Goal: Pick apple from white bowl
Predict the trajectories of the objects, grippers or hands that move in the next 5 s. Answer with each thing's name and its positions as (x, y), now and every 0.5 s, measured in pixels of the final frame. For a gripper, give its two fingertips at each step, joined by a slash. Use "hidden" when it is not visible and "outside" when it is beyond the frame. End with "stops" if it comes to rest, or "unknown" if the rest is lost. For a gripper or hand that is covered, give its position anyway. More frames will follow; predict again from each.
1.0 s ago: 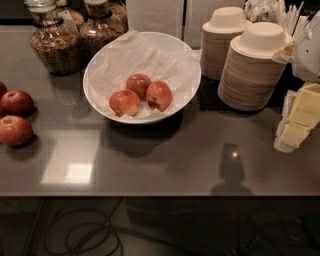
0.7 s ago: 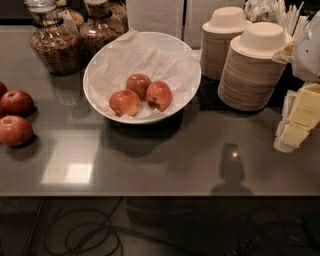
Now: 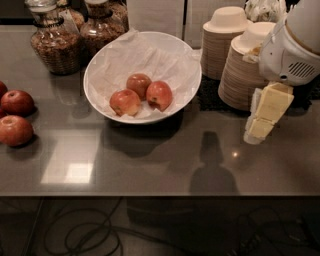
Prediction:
robot gripper with yellow fingers: (251, 140)/(244, 58) (236, 134)/(229, 55) (214, 126)/(211, 52) (189, 115)/(187, 47) (175, 109)/(175, 44) (165, 106)/(167, 43) (158, 106)/(159, 47) (154, 108)/(156, 52) (158, 111)/(161, 60) (158, 112)/(161, 66) (157, 112)/(159, 73)

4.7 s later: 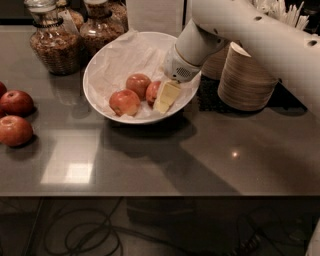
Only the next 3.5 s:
red apple: (159, 95) (159, 95) (158, 94) (158, 94) (160, 90) (162, 84) (153, 62) (143, 43)
robot gripper with yellow fingers: (158, 113)/(161, 68) (157, 111)/(159, 76) (155, 110)/(157, 84) (156, 110)/(157, 85) (157, 106)/(157, 80) (159, 99)/(158, 74) (151, 79)/(149, 51) (144, 62)/(139, 31)

